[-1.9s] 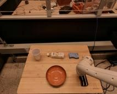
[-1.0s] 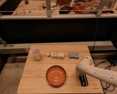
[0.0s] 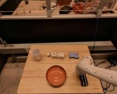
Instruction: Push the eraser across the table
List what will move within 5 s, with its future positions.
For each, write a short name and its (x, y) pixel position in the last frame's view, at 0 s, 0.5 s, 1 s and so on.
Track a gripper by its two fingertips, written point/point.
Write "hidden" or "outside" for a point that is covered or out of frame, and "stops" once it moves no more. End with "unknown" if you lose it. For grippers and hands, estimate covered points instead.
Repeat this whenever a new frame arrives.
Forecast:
robot's right gripper: (77, 73)/(77, 72) (77, 73)/(77, 72) (77, 72)/(77, 71) (79, 72)/(78, 71) (79, 72)/(79, 71) stops

